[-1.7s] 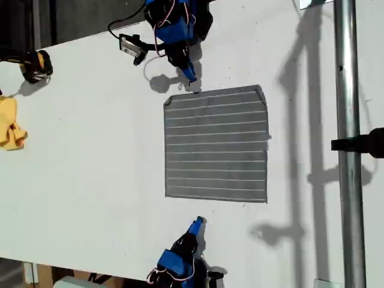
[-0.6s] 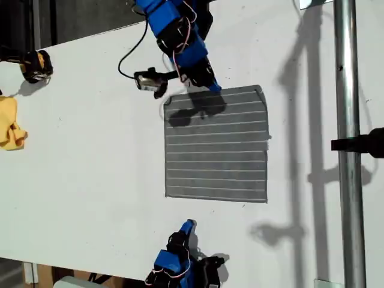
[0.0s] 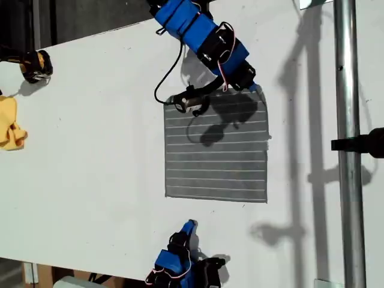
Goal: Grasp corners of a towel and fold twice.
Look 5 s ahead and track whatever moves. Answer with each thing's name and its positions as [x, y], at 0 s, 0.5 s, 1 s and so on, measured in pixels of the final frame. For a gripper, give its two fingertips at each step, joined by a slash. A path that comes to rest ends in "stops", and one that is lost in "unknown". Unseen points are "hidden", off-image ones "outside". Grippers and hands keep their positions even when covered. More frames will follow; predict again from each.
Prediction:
robot's left gripper: [192, 222]/[192, 221] [192, 222]/[192, 221] [192, 222]/[192, 221] [193, 222]/[193, 222] [194, 222]/[194, 222] [196, 224]/[196, 223] [194, 226]/[194, 225] [226, 197]/[226, 197] [239, 189]/[240, 189] [250, 192]/[266, 184] [253, 189]/[271, 179]
robot's right gripper: [253, 90]/[253, 90] [245, 84]/[231, 67] [244, 86]/[230, 68] [246, 88]/[233, 71] [246, 90]/[243, 86] [246, 90]/[245, 90] stops

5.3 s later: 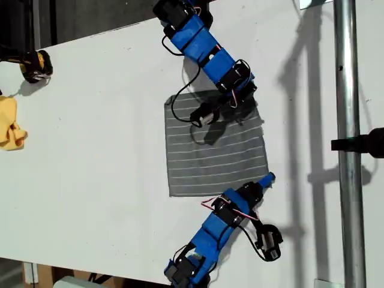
gray striped towel: [215, 144] [215, 144] [215, 144] [213, 145] [215, 146] [217, 147] [204, 147] [191, 147] [187, 147] [191, 147] [191, 148]
robot's left gripper: [255, 186]/[273, 177] [253, 181]/[264, 172] [251, 185]/[252, 183] [250, 190]/[250, 189] [252, 197]/[253, 196] [246, 199]/[246, 199] [202, 191]/[203, 191] [175, 194]/[175, 193] [183, 196]/[183, 195] [192, 197]/[193, 196] [195, 197]/[195, 196]
robot's right gripper: [244, 93]/[243, 92] [244, 92]/[243, 92] [243, 92]/[243, 91] [242, 92]/[242, 91] [245, 93]/[244, 93] [243, 94]/[243, 94] [203, 108]/[203, 108] [171, 112]/[171, 111] [183, 106]/[183, 106] [192, 103]/[192, 102] [194, 99]/[194, 99]

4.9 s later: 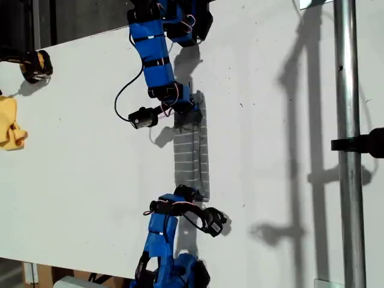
gray striped towel: [191, 148] [191, 150] [191, 151] [191, 151] [191, 151] [190, 148] [189, 139] [188, 130] [187, 130] [188, 139] [188, 143]
robot's left gripper: [195, 197]/[195, 196] [191, 207]/[194, 201] [188, 224]/[191, 215] [199, 222]/[199, 217] [200, 223]/[200, 218] [201, 223]/[201, 219] stops
robot's right gripper: [194, 100]/[194, 99] [187, 90]/[182, 79] [180, 65]/[179, 50] [193, 71]/[196, 51] [183, 85]/[184, 62] [184, 106]/[182, 84] [183, 103]/[183, 102] [179, 76]/[179, 76] [176, 118]/[176, 118] [180, 134]/[180, 134] [180, 155]/[180, 146]

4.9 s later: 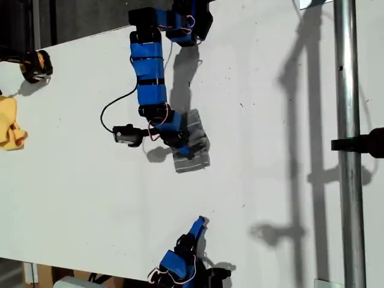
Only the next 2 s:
robot's right gripper: [184, 147]/[183, 139] [163, 157]/[164, 152] [175, 89]/[176, 87] [182, 78]/[183, 76] [195, 74]/[195, 70]

